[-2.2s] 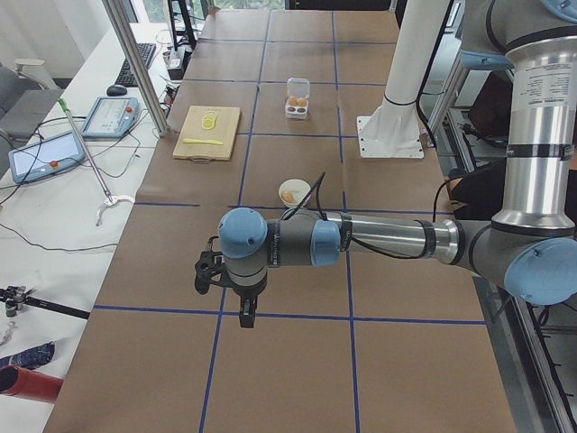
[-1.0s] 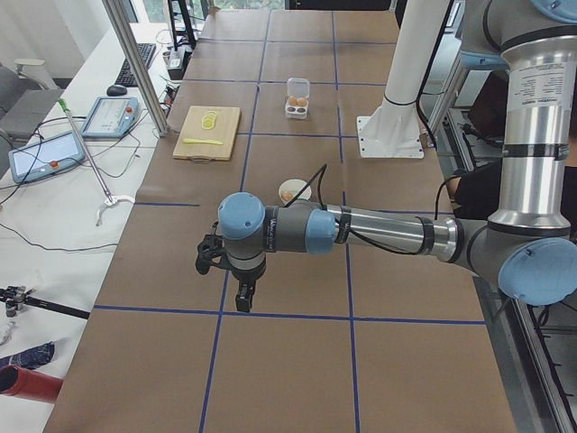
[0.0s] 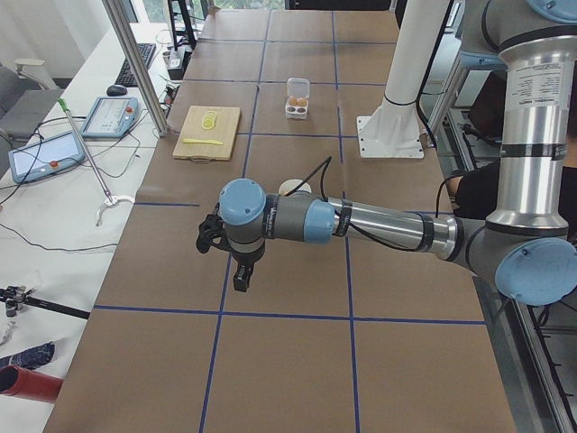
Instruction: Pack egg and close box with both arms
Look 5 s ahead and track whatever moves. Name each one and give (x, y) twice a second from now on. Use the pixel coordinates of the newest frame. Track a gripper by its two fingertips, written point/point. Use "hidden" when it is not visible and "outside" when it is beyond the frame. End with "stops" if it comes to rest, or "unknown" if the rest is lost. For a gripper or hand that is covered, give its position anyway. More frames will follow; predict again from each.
robot's left gripper: (246, 283)/(256, 252) (244, 244)/(262, 220) (251, 209)/(271, 193) (261, 192)/(282, 181) (270, 186)/(289, 178) (278, 187)/(295, 180) (280, 190)/(295, 185) (283, 193)/(298, 188) (284, 194)/(299, 189) stops

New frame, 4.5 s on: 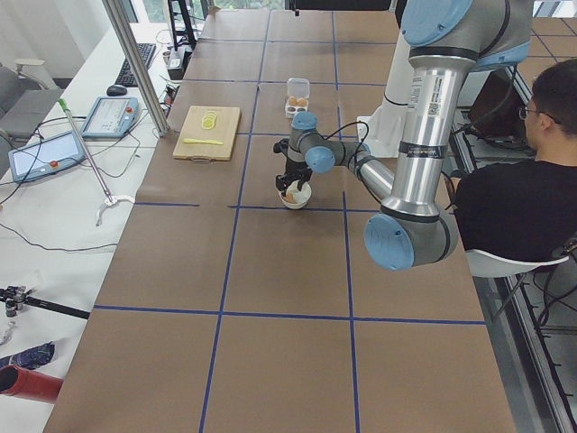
brown egg: (289, 197) (292, 195) (295, 194) (296, 193) (298, 193) (296, 187) (292, 167) (291, 139) (292, 109) (293, 101) (294, 103)
robot's left gripper: (284, 196)/(299, 191) (286, 198)/(300, 193) (286, 198)/(300, 193) (287, 199)/(300, 194) (292, 199)/(301, 194) (290, 193)/(300, 188) (285, 173)/(294, 168) (294, 143)/(301, 135) (305, 119)/(309, 111) (305, 108)/(309, 100) (302, 107)/(306, 99)

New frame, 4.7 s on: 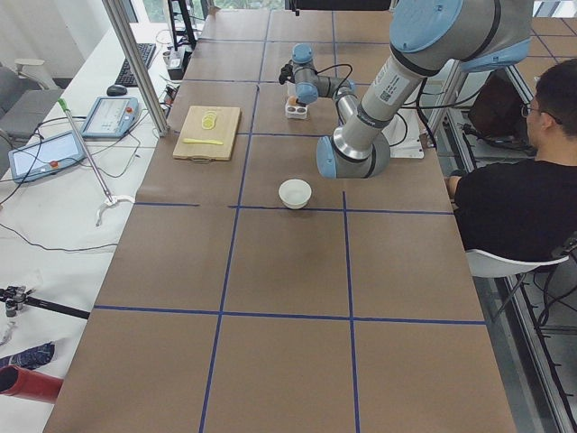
robot's left gripper: (304, 107)/(308, 99) (301, 107)/(305, 99) (300, 107)/(304, 100) (298, 110)/(304, 96) (295, 109)/(302, 95) (282, 117)/(291, 103) (257, 133)/(270, 119) (237, 144)/(253, 133) (231, 167)/(250, 156) (222, 209)/(244, 196) (216, 248)/(240, 231)
robot's right gripper: (298, 18)/(294, 14) (298, 18)/(294, 14) (298, 18)/(294, 14) (298, 18)/(294, 14) (297, 20)/(294, 16) (290, 40)/(290, 36) (287, 82)/(291, 78) (292, 104)/(297, 99) (292, 87)/(297, 84) (283, 59)/(290, 56) (281, 33)/(284, 29)

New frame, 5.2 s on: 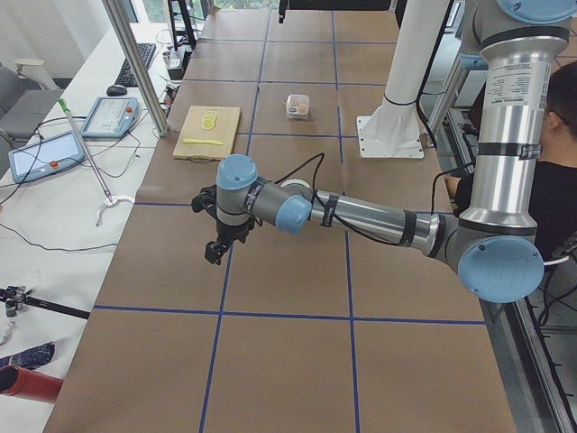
robot's left gripper: (218, 262)/(241, 243) (221, 291)/(239, 264) (239, 308)/(251, 277) (243, 303)/(251, 271) (244, 299)/(249, 267) (242, 306)/(248, 274) (246, 306)/(252, 275) (246, 304)/(253, 273) (248, 305)/(255, 273) (256, 305)/(261, 273) (256, 296)/(262, 264)
robot's right gripper: (281, 26)/(283, 21) (286, 16)/(284, 10) (288, 13)/(286, 7) (289, 13)/(288, 7) (290, 14)/(288, 8) (289, 14)/(288, 8) (289, 14)/(288, 8) (290, 19)/(288, 14) stops

